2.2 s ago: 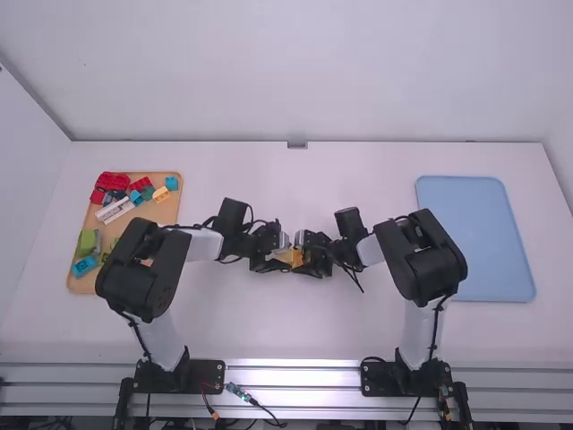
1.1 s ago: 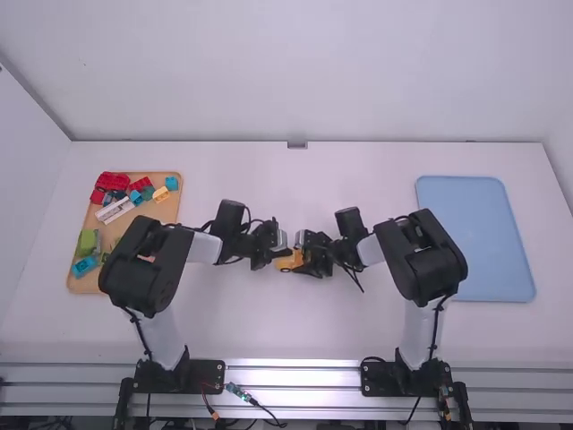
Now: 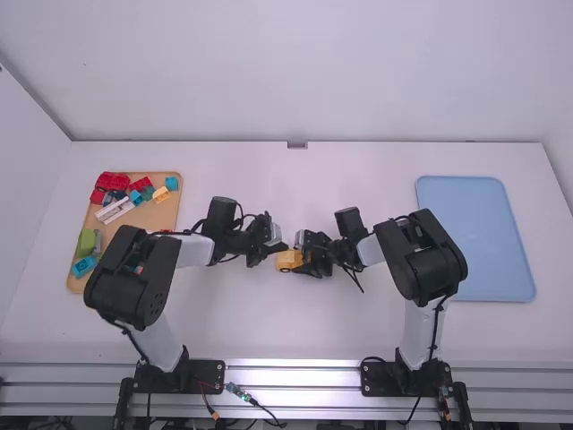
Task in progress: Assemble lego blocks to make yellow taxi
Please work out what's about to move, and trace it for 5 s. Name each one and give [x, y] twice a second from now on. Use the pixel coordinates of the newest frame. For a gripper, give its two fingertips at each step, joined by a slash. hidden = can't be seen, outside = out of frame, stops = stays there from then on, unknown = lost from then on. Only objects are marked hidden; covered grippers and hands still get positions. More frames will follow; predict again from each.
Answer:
robot's left gripper: [287, 246]/[287, 246] [254, 198]/[269, 228] [249, 200]/[265, 229] [235, 200]/[253, 225] [196, 201]/[226, 205] [142, 178]/[176, 169] [139, 170]/[168, 178] [149, 182]/[164, 197] [154, 190]/[166, 204] [158, 193]/[165, 201] [158, 195]/[163, 201]
robot's right gripper: [293, 269]/[295, 249] [294, 271]/[296, 248] [296, 277]/[300, 246] [318, 276]/[328, 246] [326, 260]/[345, 233] [327, 227]/[355, 201] stops

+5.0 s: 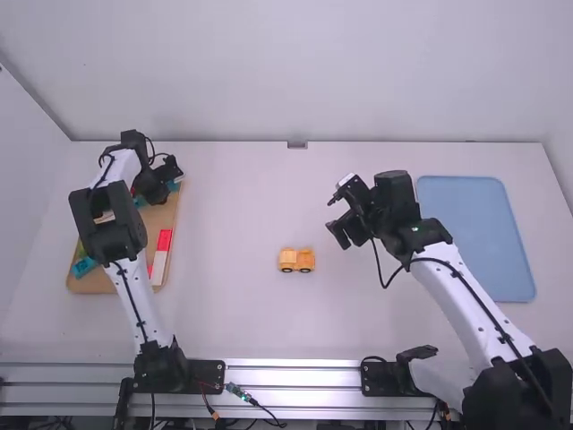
robot's left gripper: [158, 195]/[163, 201] [158, 197]/[161, 200] [152, 177]/[157, 180] [183, 159]/[188, 164] [263, 211]/[266, 217] [277, 211]/[279, 218] [289, 207]/[290, 214] [291, 207]/[293, 213] [296, 208]/[297, 215] [301, 210]/[302, 216] [302, 208]/[303, 214]
robot's right gripper: [328, 225]/[356, 199] [329, 224]/[358, 199] [326, 215]/[357, 192] [320, 201]/[346, 183] [308, 205]/[324, 197] [296, 215]/[306, 207] stops

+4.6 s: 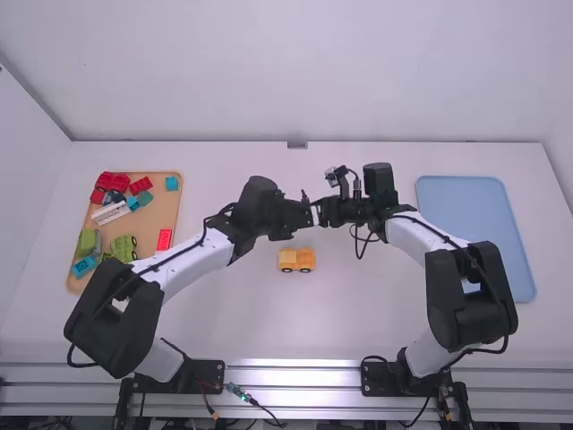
yellow lego brick: hidden hidden hidden hidden hidden [308, 229] [309, 232] [310, 235] [310, 236] [309, 236] [322, 242]
robot's left gripper: [302, 208]/[303, 214] [301, 208]/[302, 215] [299, 197]/[305, 225] [281, 191]/[292, 229] [287, 204]/[294, 235] [299, 220]/[300, 251] [302, 226]/[303, 248] [303, 229]/[303, 247] [305, 235]/[305, 245] [305, 235]/[305, 244] [312, 238]/[313, 247]
robot's right gripper: [300, 211]/[307, 208] [296, 212]/[302, 210] [295, 212]/[300, 210] [311, 216]/[316, 212] [308, 231]/[310, 222] [306, 235]/[307, 225] [307, 244]/[307, 233] [306, 244]/[306, 233] [307, 243]/[307, 232] [307, 257]/[307, 220] [344, 228]/[362, 203]

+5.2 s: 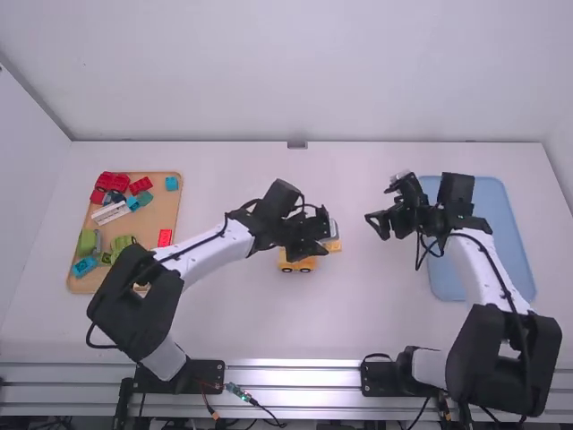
yellow lego brick: [332, 246] [336, 253] [340, 259] [343, 263] [343, 262] [343, 262] [343, 262] [343, 262] hidden hidden hidden
robot's left gripper: [325, 240]/[326, 250] [334, 244]/[335, 252] [340, 261]/[340, 269] [335, 250]/[337, 274] [333, 225]/[335, 260] [282, 202]/[286, 238] [272, 201]/[278, 237] stops
robot's right gripper: [366, 217]/[393, 199] [378, 229]/[412, 217] [382, 229]/[417, 220] [379, 230]/[414, 220] [369, 234]/[403, 217] [352, 248]/[377, 223] [338, 267]/[348, 238] [343, 273]/[351, 248] [339, 270]/[343, 252] [337, 263]/[340, 256] [330, 247]/[338, 244]

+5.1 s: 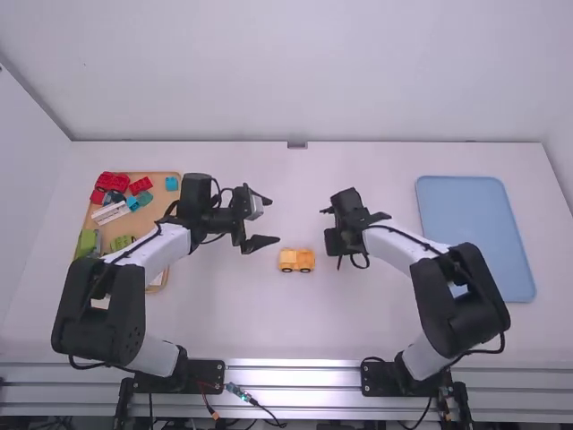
robot's left gripper: [272, 202]/[278, 237] [272, 202]/[278, 237] [272, 202]/[278, 237] [272, 202]/[278, 237] [272, 202]/[278, 237] [272, 202]/[278, 237] [272, 202]/[278, 237] [272, 202]/[278, 237] [273, 202]/[279, 238] [274, 215]/[277, 250] [277, 228]/[276, 265]
robot's right gripper: [332, 244]/[340, 243] [346, 250]/[351, 257] [349, 252]/[350, 261] [354, 251]/[356, 259] [349, 252]/[350, 261] [346, 249]/[349, 266] [343, 242]/[349, 276] [355, 239]/[361, 273] [326, 231]/[360, 233] [323, 256]/[335, 222] [344, 265]/[345, 228]

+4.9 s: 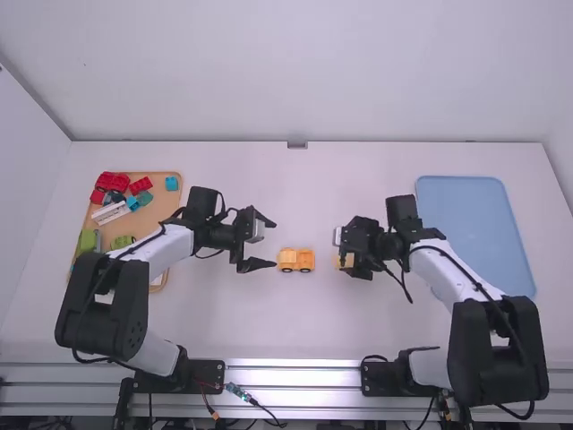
yellow lego brick: [345, 259] [345, 259] [345, 259] [345, 259] [345, 259] [345, 260] [343, 259] [330, 257] [318, 254] [308, 252] [305, 254]
robot's left gripper: [276, 226]/[276, 263] [279, 230]/[279, 267] [280, 234]/[279, 270] [280, 234]/[279, 270] [279, 234]/[280, 269] [283, 236]/[283, 272] [291, 238]/[291, 273] [292, 240]/[293, 274] [299, 249]/[299, 268] stops
robot's right gripper: [340, 268]/[342, 231] [342, 271]/[343, 236] [341, 274]/[340, 251] [341, 267]/[340, 249] [343, 268]/[343, 251] [342, 264]/[342, 255] [341, 267]/[341, 258] [329, 262]/[328, 253] [317, 260]/[315, 251] [306, 256]/[306, 246] [305, 258]/[305, 249]

